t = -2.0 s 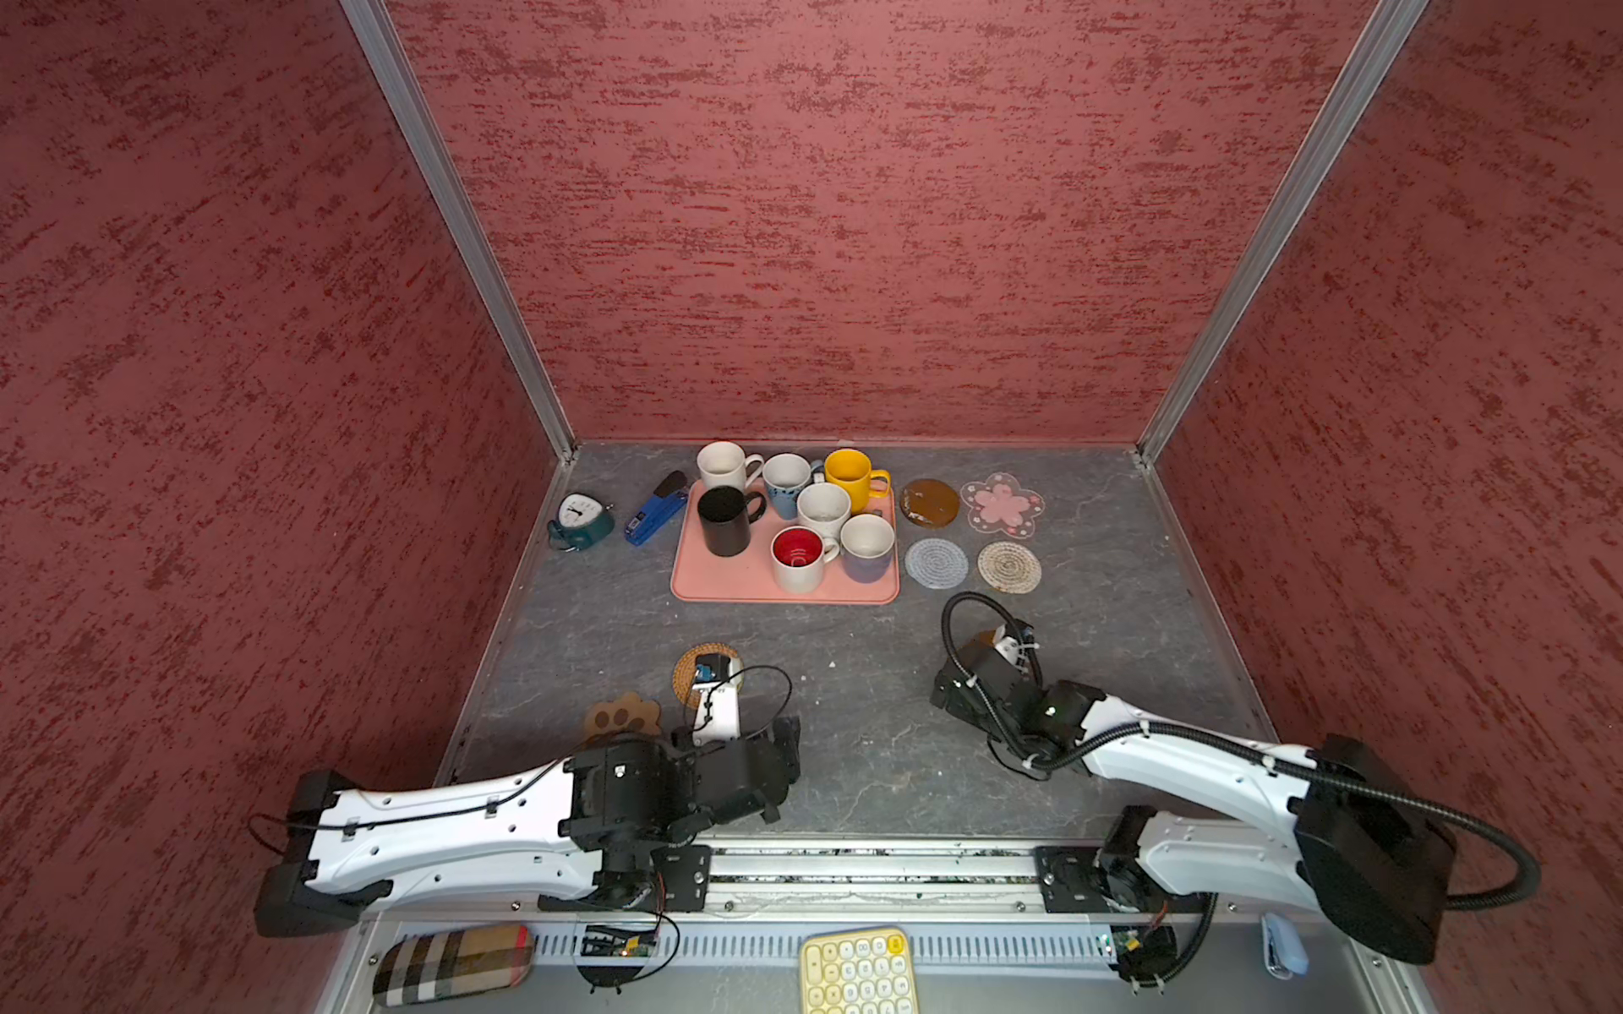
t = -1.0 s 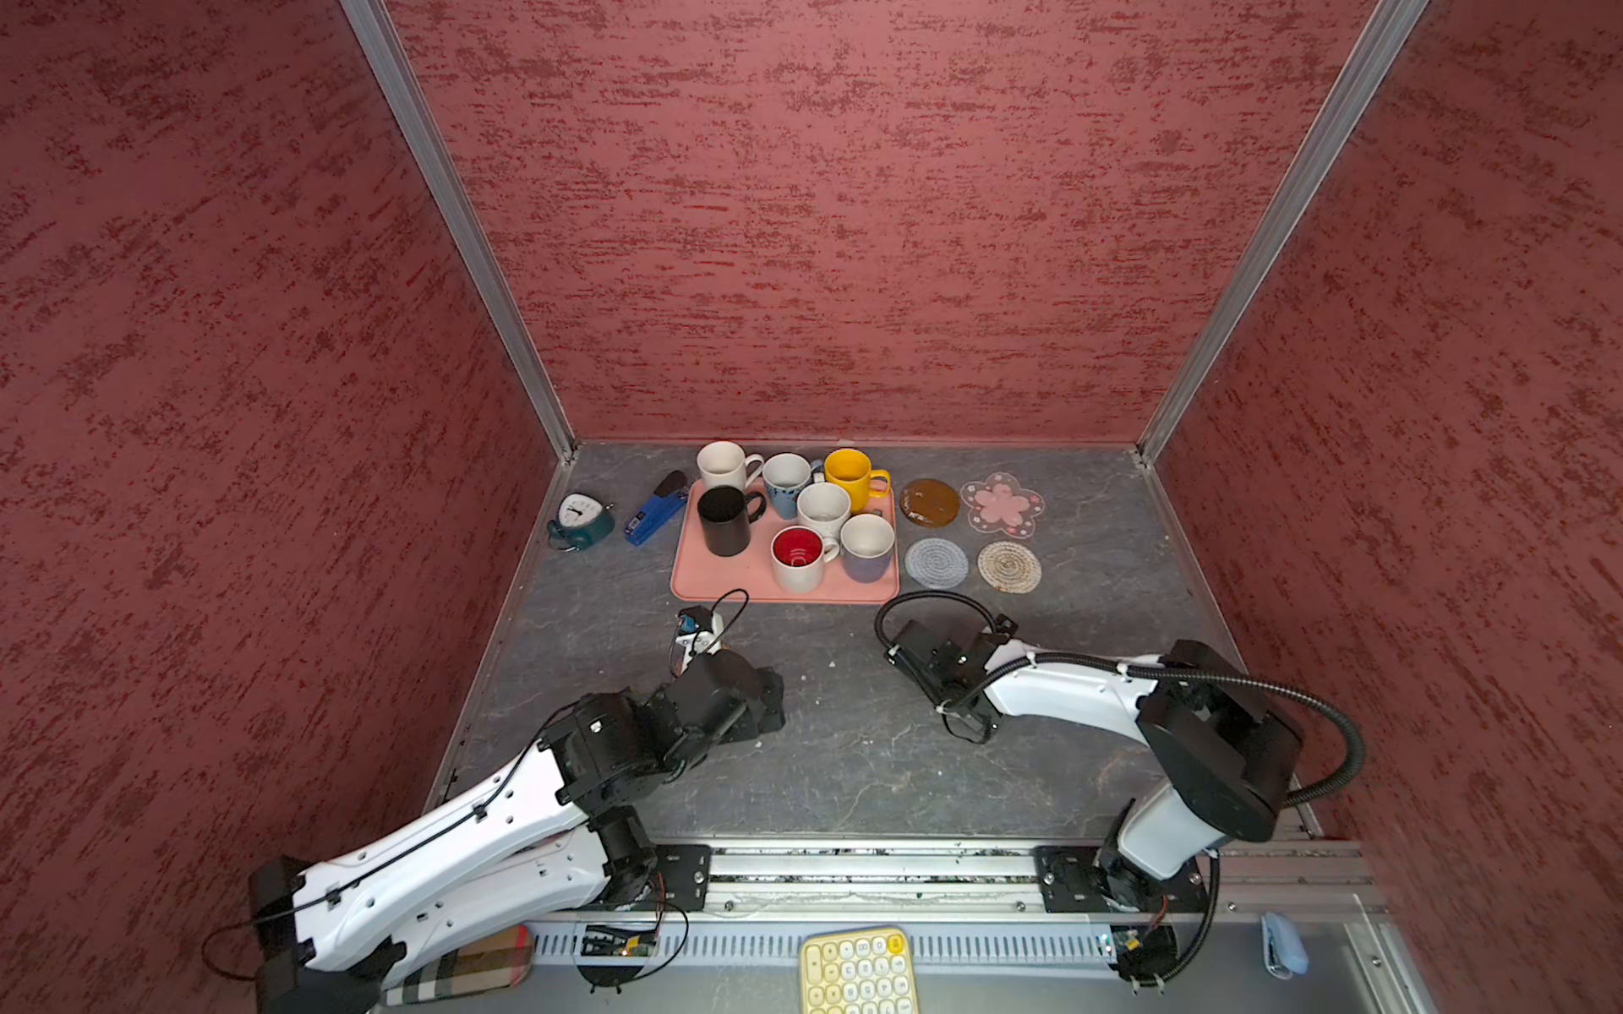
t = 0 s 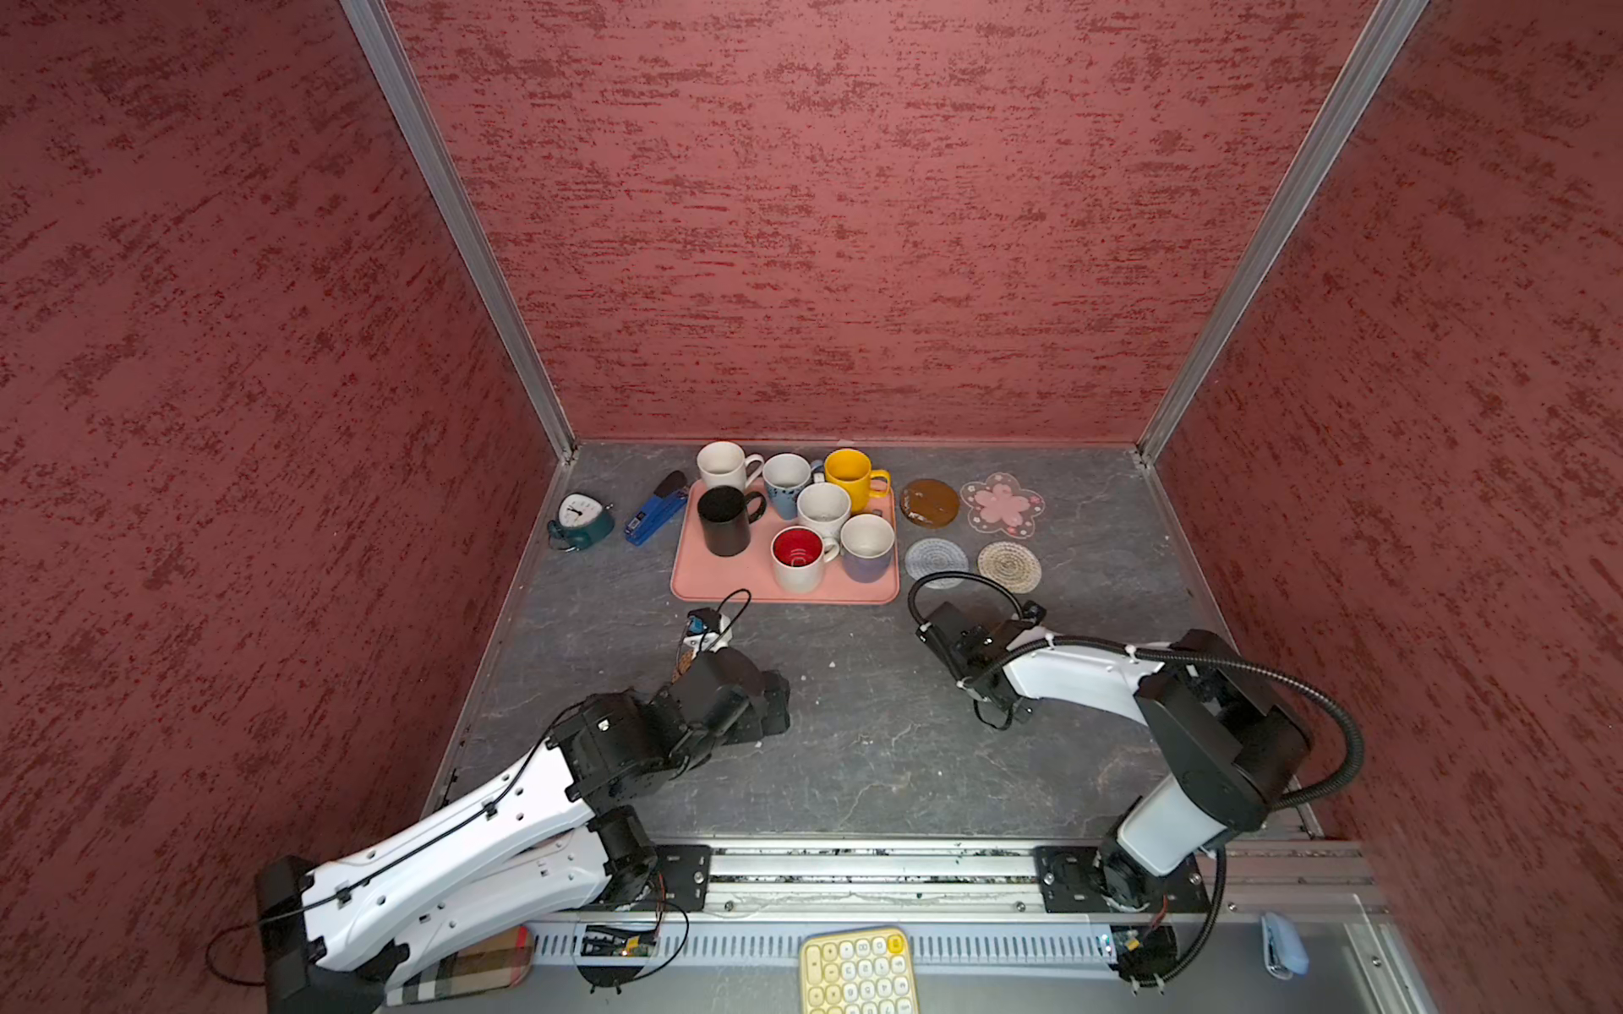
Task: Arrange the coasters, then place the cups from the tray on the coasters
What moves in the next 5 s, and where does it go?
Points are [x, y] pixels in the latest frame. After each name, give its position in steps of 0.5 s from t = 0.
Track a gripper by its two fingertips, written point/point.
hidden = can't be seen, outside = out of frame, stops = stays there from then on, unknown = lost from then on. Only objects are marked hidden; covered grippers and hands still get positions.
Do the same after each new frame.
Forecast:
round woven tan coaster: [707, 674] hidden hidden hidden hidden hidden [708, 675] [714, 676] [732, 673] [798, 670] [859, 660]
robot's left gripper: [719, 698]/[787, 688] [718, 696]/[785, 686] [717, 696]/[784, 685] [717, 696]/[784, 685] [703, 697]/[770, 683] [680, 693]/[743, 671] [701, 676]/[727, 665] [720, 670]/[721, 670] [735, 671]/[736, 671] [812, 669]/[813, 669] [887, 661]/[888, 661]
robot's right gripper: [973, 655]/[1026, 692] [980, 645]/[1032, 681] [979, 633]/[1031, 667] [987, 629]/[1038, 664] [986, 616]/[1042, 648] [974, 581]/[1031, 599] [957, 601]/[1011, 610] [953, 604]/[1005, 611] [959, 612]/[1012, 620] [983, 605]/[1035, 619] [1006, 611]/[1052, 635]

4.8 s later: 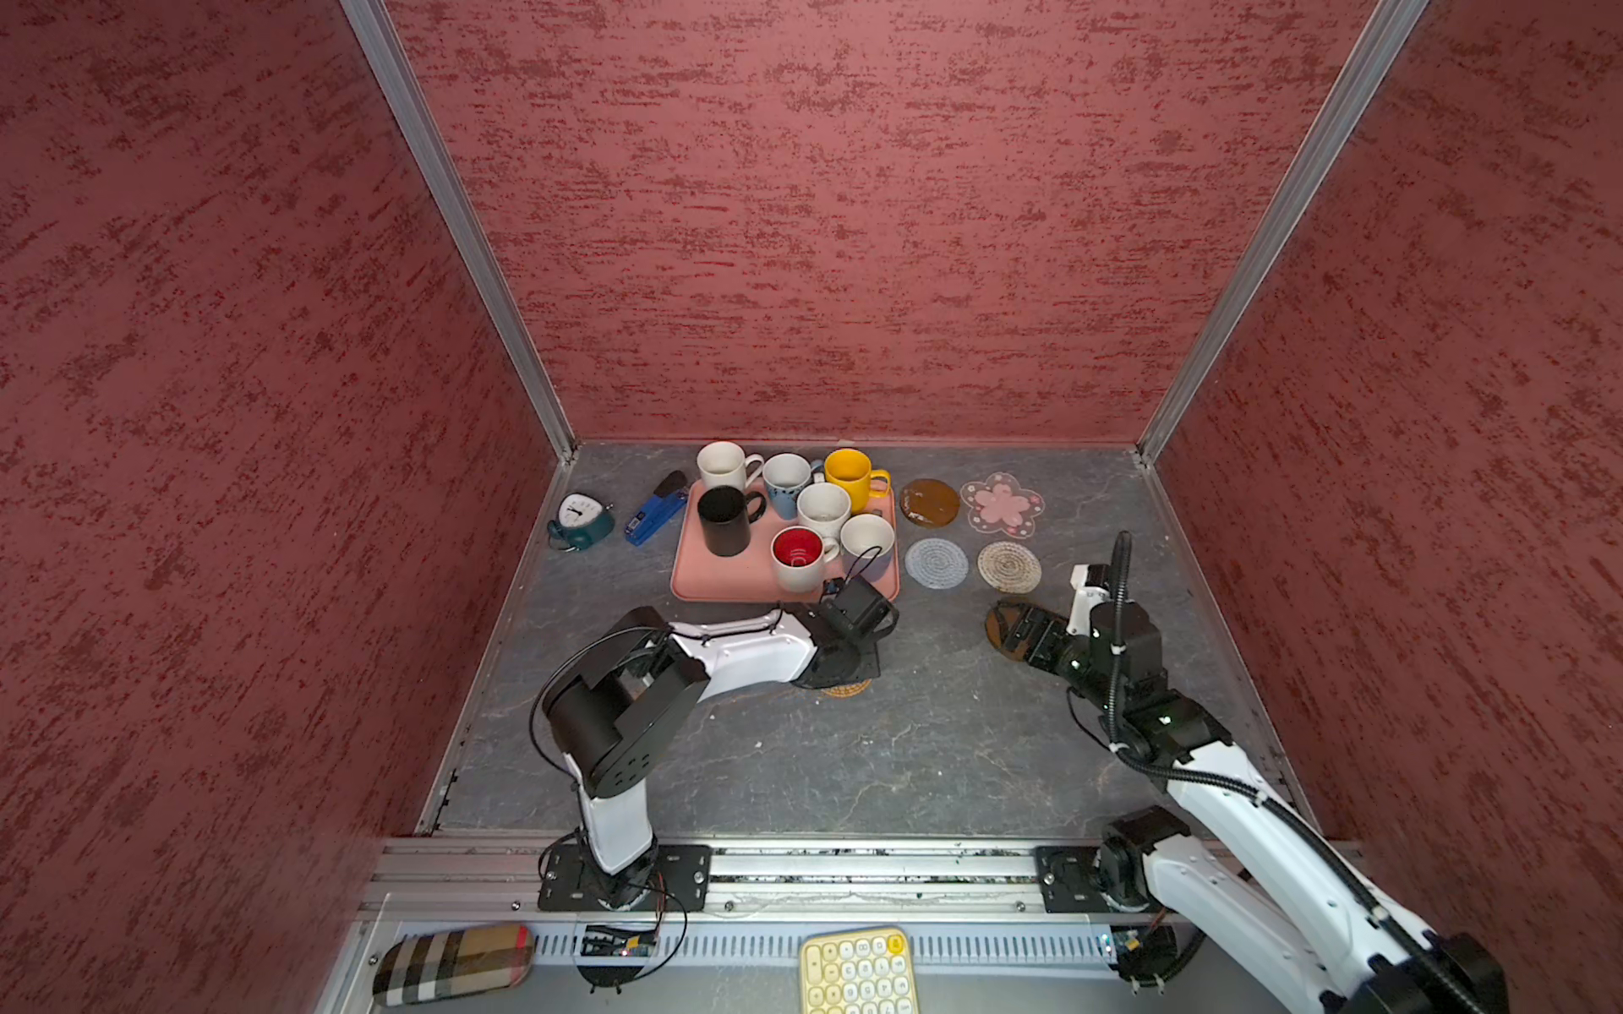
round woven tan coaster: [842, 667] [879, 651] [916, 636] [935, 627] stops
robot's left gripper: [857, 667]/[858, 667] [911, 652]/[912, 652] [942, 633]/[942, 633] [951, 624]/[952, 624] [953, 625]/[954, 625] [950, 624]/[969, 622] [940, 590]/[974, 589] [861, 572]/[924, 572] [751, 597]/[816, 584] [622, 674]/[681, 630] [567, 747]/[604, 681]
robot's right gripper: [996, 607]/[1045, 626] [1017, 615]/[1058, 644] [1027, 623]/[1059, 656] [1025, 624]/[1056, 656] [1026, 624]/[1057, 656] [1027, 628]/[1059, 660] [1043, 620]/[1078, 652] [1037, 625]/[1074, 655] [962, 639]/[1007, 658] [907, 609]/[953, 623] [890, 611]/[935, 623]

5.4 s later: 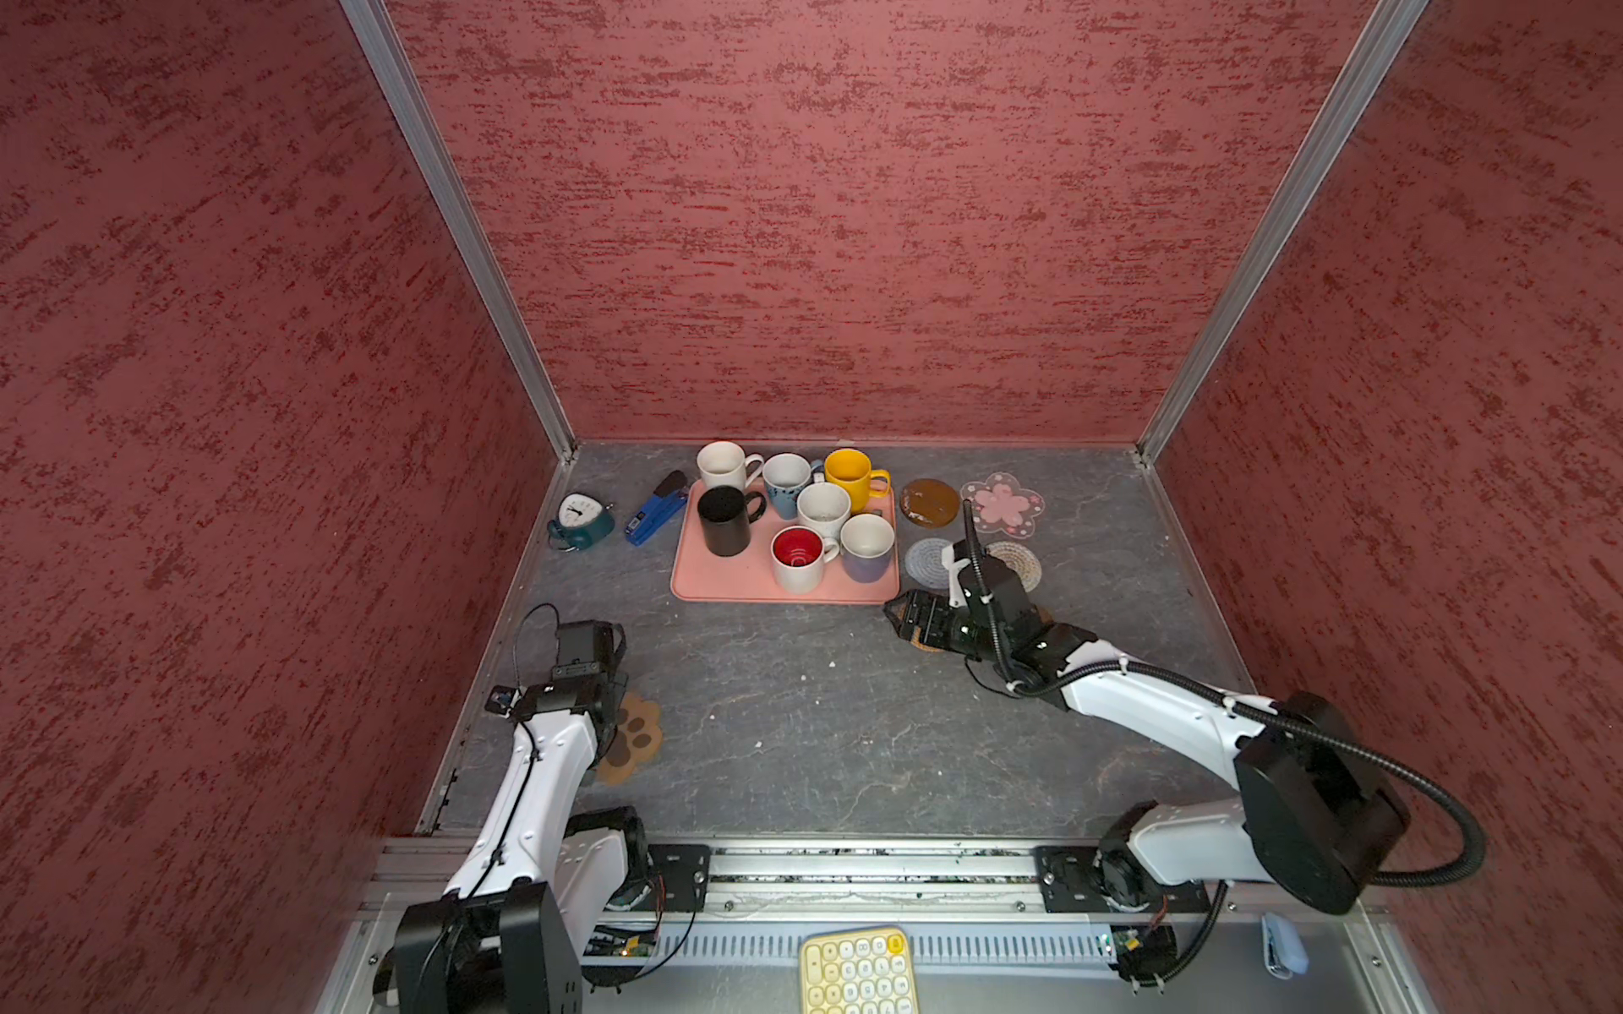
paw-print cork coaster: [619, 735] [620, 735] [643, 722] [684, 697] [740, 677] [800, 661] stops
robot's left gripper: [571, 764]/[597, 695] [579, 764]/[604, 696] [595, 732]/[628, 671] [641, 706]/[680, 652] [696, 680]/[741, 636] [763, 667]/[812, 632] [748, 646]/[806, 615] [655, 685]/[714, 647] [641, 702]/[700, 662] stops
robot's right gripper: [884, 608]/[929, 620] [879, 613]/[925, 624] [880, 612]/[925, 623] [882, 607]/[928, 618] [905, 613]/[952, 626] [945, 605]/[990, 624] [924, 602]/[974, 614] [817, 614]/[875, 605] [777, 632]/[834, 616] stops

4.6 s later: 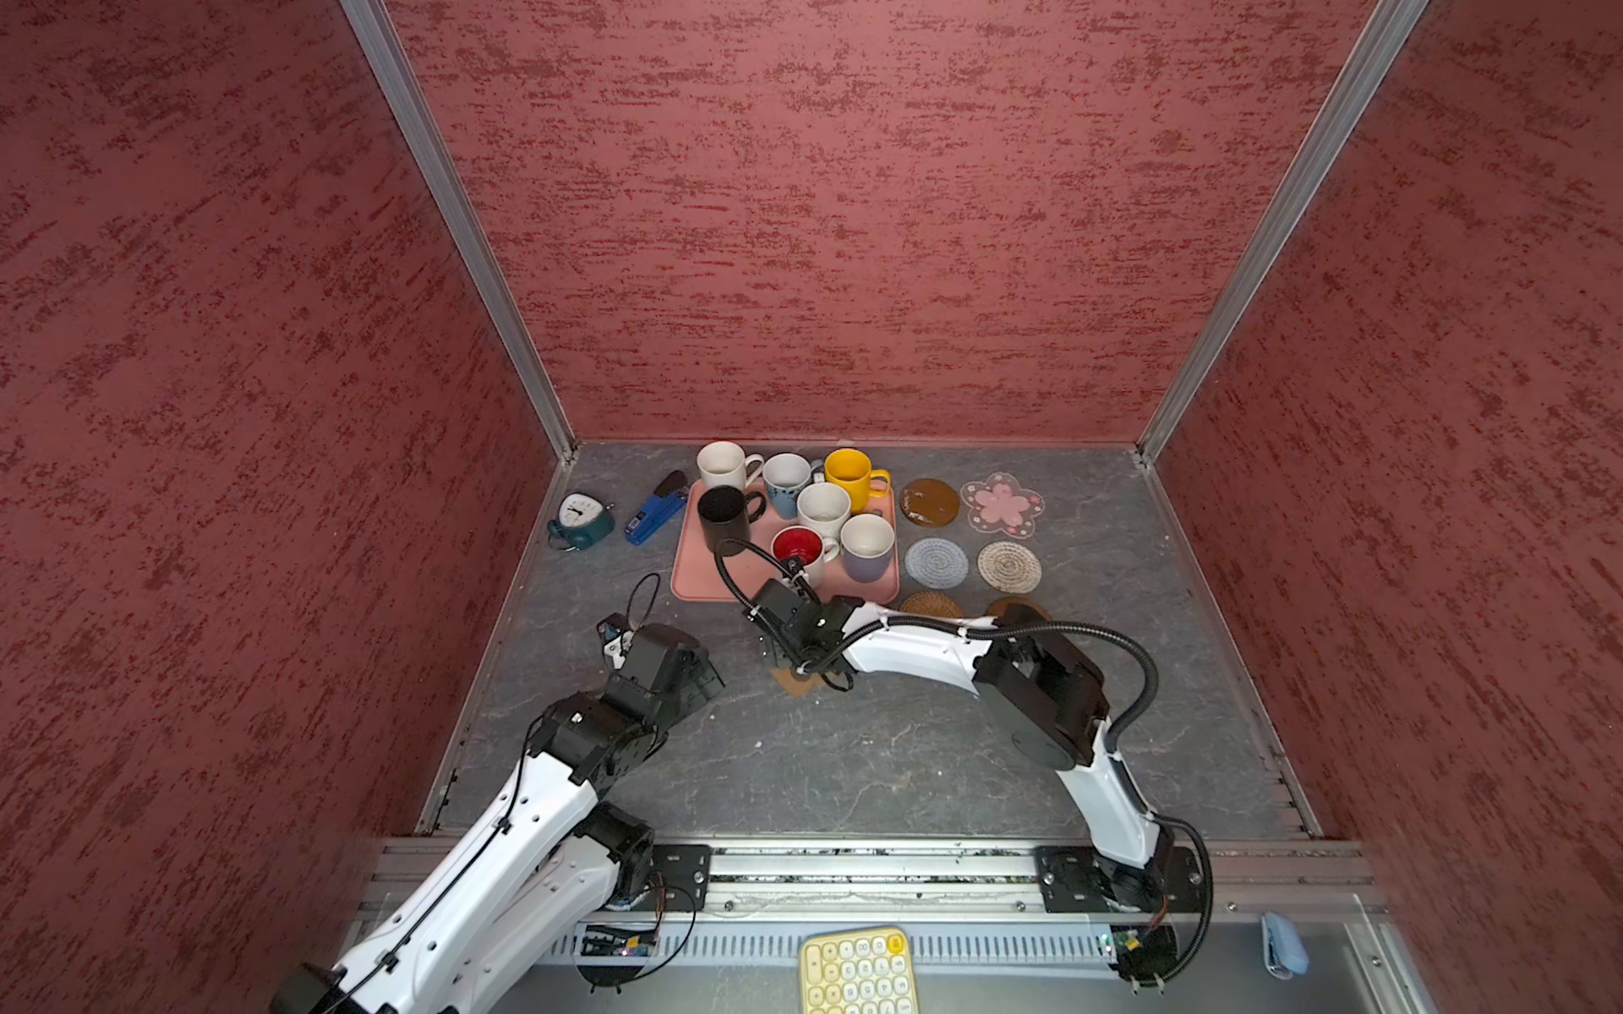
paw-print cork coaster: [804, 659] [804, 659] [832, 674] [880, 702] [908, 707] [910, 709] [910, 710] hidden hidden hidden hidden
robot's left gripper: [646, 704]/[706, 666] [642, 705]/[703, 666] [646, 700]/[707, 662] [669, 684]/[729, 650] [697, 672]/[759, 642] [705, 670]/[766, 641] [698, 665]/[758, 634] [684, 686]/[744, 654] [683, 689]/[743, 658] [689, 689]/[749, 658] [697, 685]/[757, 656]
robot's right gripper: [774, 638]/[831, 624] [774, 640]/[831, 627] [807, 657]/[865, 644] [852, 682]/[911, 669] [881, 692]/[942, 677] [899, 694]/[961, 681] [877, 673]/[940, 662] [865, 693]/[925, 678] [874, 699]/[934, 683] [896, 706]/[957, 690] [919, 707]/[981, 693]

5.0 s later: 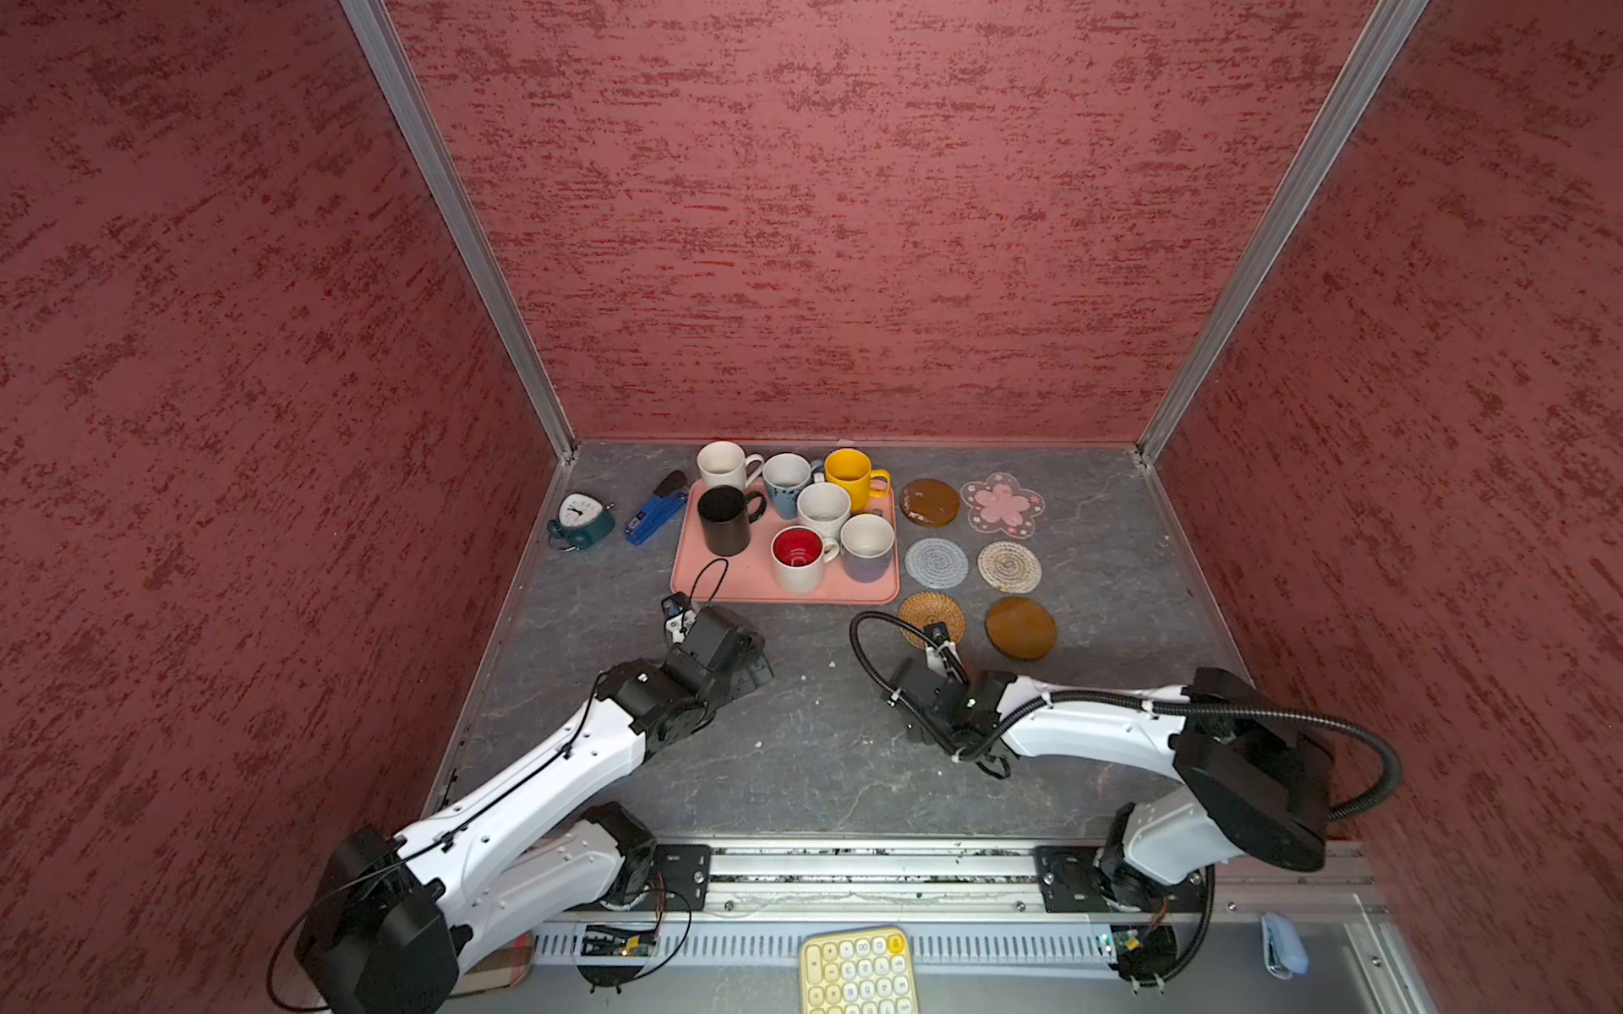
robot's left gripper: [697, 684]/[758, 655] [702, 657]/[764, 638] [698, 635]/[759, 619] [688, 627]/[749, 610] [680, 637]/[740, 619] stops
robot's right gripper: [919, 707]/[981, 693] [902, 687]/[963, 668] [889, 639]/[939, 625] [838, 566]/[869, 557] [820, 562]/[823, 562] [830, 567]/[831, 567] [834, 561]/[836, 561] [824, 557]/[825, 557] [795, 578]/[796, 577] [801, 573]/[802, 572] [810, 541]/[811, 541]

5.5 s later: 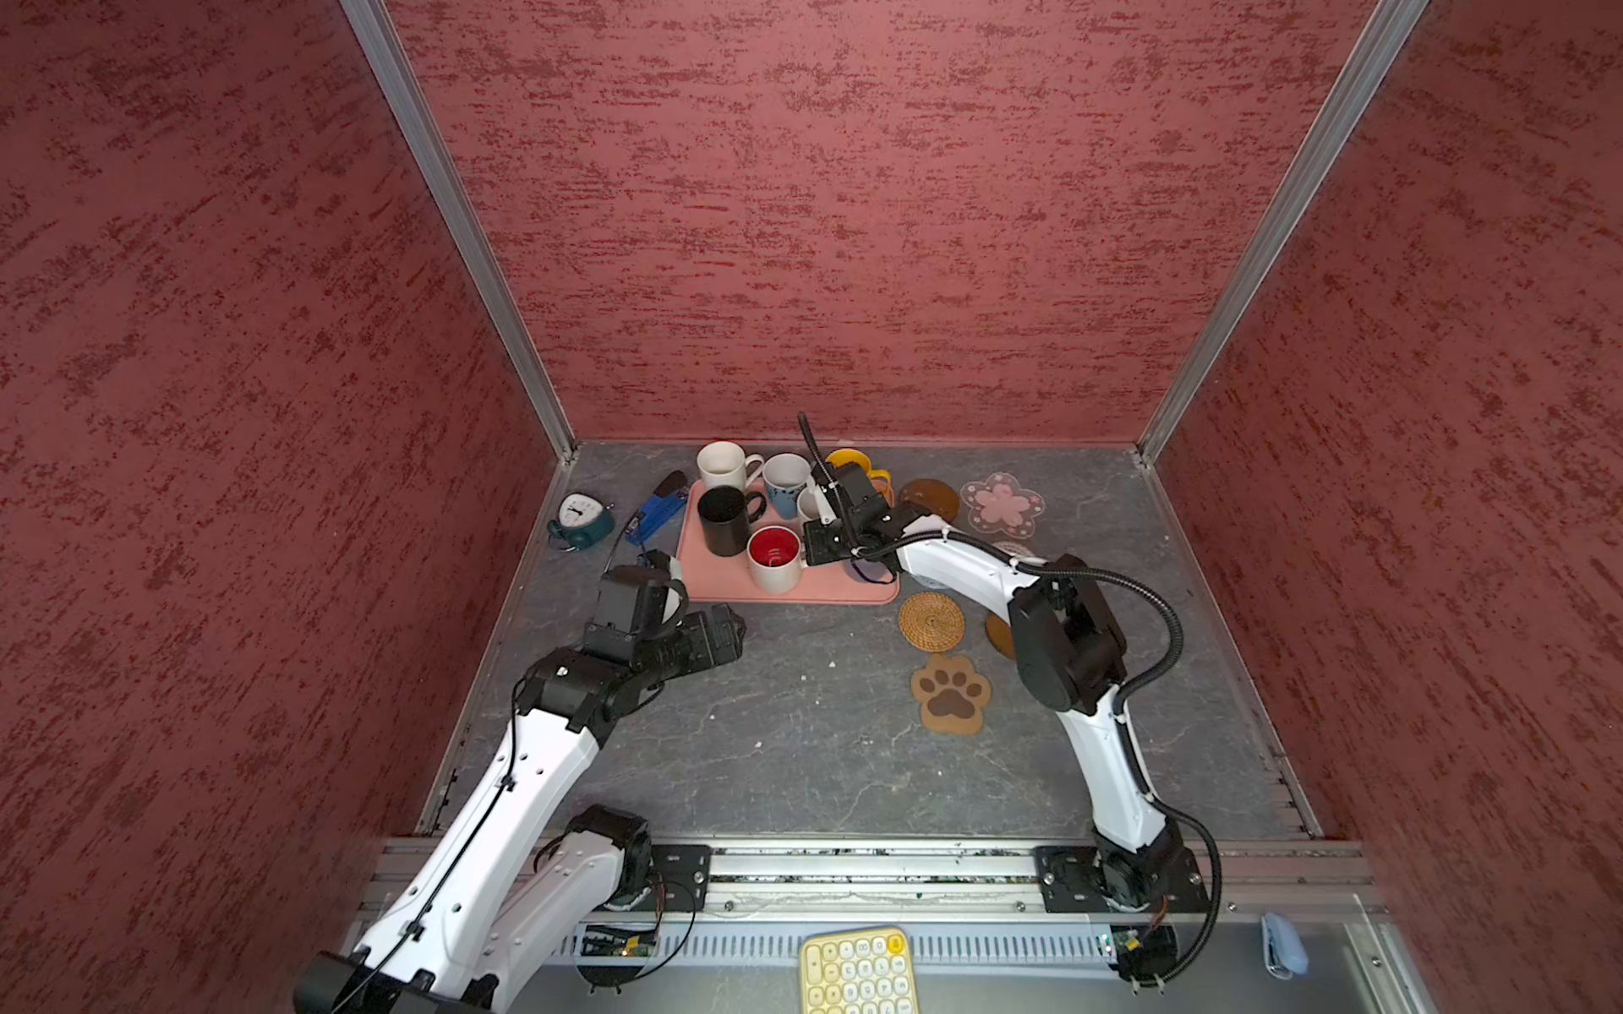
robot's left gripper: [682, 642]/[743, 625] [682, 642]/[743, 625] [681, 640]/[742, 623] [680, 641]/[741, 623] [680, 644]/[740, 625] [681, 646]/[741, 627] [682, 646]/[741, 627] [681, 646]/[741, 627] [681, 645]/[741, 626] [656, 619]/[721, 603] [641, 622]/[708, 607]
robot's right gripper: [814, 538]/[815, 538] [811, 533]/[813, 532] [816, 543]/[816, 542] [815, 557]/[816, 556] [800, 566]/[801, 566] [799, 566]/[800, 566] [806, 567]/[806, 566] [796, 563]/[797, 562] [785, 572]/[787, 571] [770, 576]/[792, 564] [753, 570]/[778, 556]

